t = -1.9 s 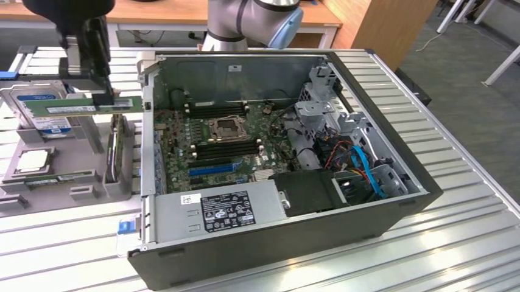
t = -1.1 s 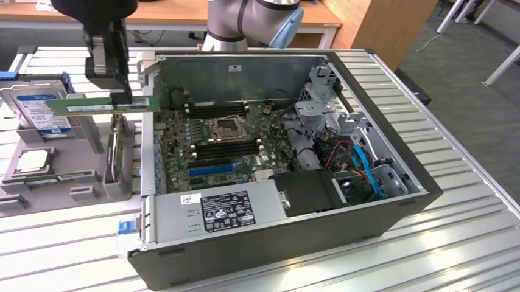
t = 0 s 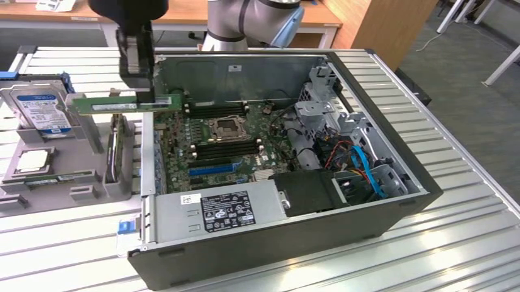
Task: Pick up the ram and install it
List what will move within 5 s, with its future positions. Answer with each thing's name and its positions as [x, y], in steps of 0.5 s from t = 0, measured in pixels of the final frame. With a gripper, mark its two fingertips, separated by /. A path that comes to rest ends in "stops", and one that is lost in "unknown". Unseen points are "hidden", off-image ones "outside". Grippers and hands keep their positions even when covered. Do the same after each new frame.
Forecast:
green RAM stick: [128, 104] [140, 103] [151, 102] [159, 102] [169, 101] [180, 101] [190, 101] [201, 101] [213, 100] [222, 100] [230, 99]
black robot gripper: [145, 103]/[146, 99] [157, 103]/[158, 99] [169, 102]/[169, 98] [177, 101]/[177, 97] [186, 101]/[186, 97] [197, 101]/[197, 97] [208, 100]/[208, 96] [220, 99]/[219, 95] [232, 99]/[231, 95] [241, 98]/[240, 94] [249, 98]/[248, 94]

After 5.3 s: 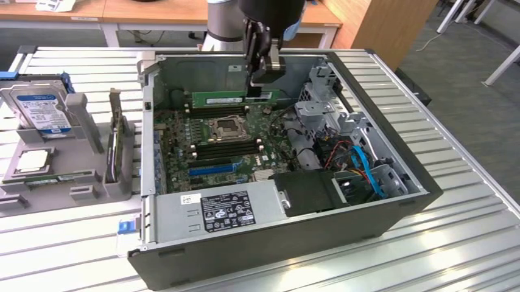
green RAM stick: [236, 99] [239, 99] [239, 98] [238, 97] [237, 94] [236, 90] [234, 86] [233, 83] [232, 81] [231, 78] [231, 76]
black robot gripper: [253, 97]/[253, 93] [257, 97]/[256, 93] [256, 97]/[255, 93] [255, 95]/[255, 91] [254, 92]/[253, 88] [253, 88]/[252, 84] [251, 84]/[250, 81] [250, 81]/[249, 78] [249, 79]/[248, 76] [248, 77]/[247, 74] [247, 75]/[246, 71]

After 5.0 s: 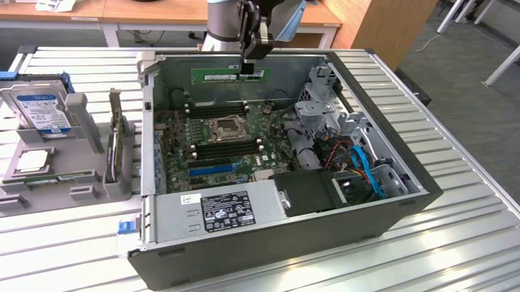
green RAM stick: [231, 76] [231, 79] [230, 82] [230, 86] [230, 89] [230, 91] [229, 94] [229, 97] stops
black robot gripper: [247, 75]/[246, 71] [246, 77]/[246, 74] [246, 80]/[245, 77] [245, 84]/[245, 81] [245, 88]/[244, 84] [245, 91]/[244, 87] [245, 93]/[244, 90] [244, 96]/[243, 92] [244, 98]/[243, 95] stops

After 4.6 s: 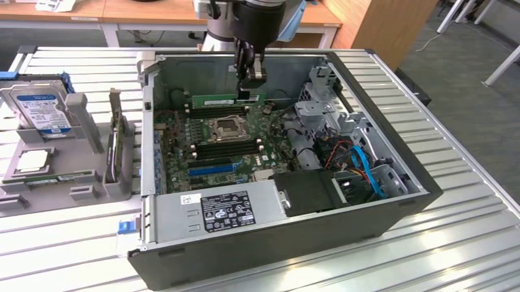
green RAM stick: [229, 101] [229, 102] [229, 103] [229, 104] [229, 106] [229, 107] [228, 108] [228, 110] [228, 111] stops
black robot gripper: [244, 100]/[243, 97] [244, 100]/[243, 97] [244, 101]/[243, 98] [243, 103]/[242, 99] [243, 104]/[242, 101] [243, 105]/[242, 102] [243, 107]/[242, 104] [243, 108]/[242, 105] [242, 110]/[242, 106] stops

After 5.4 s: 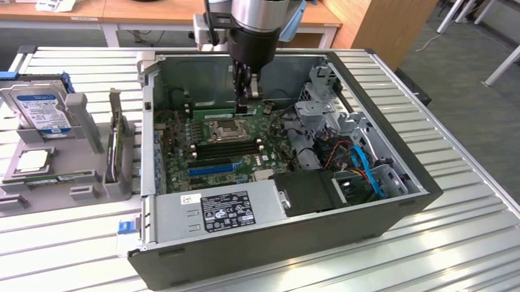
green RAM stick: [228, 115] [228, 116] [228, 117] [227, 119] [227, 120] [227, 122] [227, 123] [227, 125] stops
black robot gripper: [241, 114]/[241, 110] [241, 115]/[241, 112] [241, 116]/[241, 113] [241, 117]/[240, 114] [241, 119]/[240, 116] [241, 121]/[240, 118] [240, 122]/[239, 119] [240, 123]/[239, 120] stops

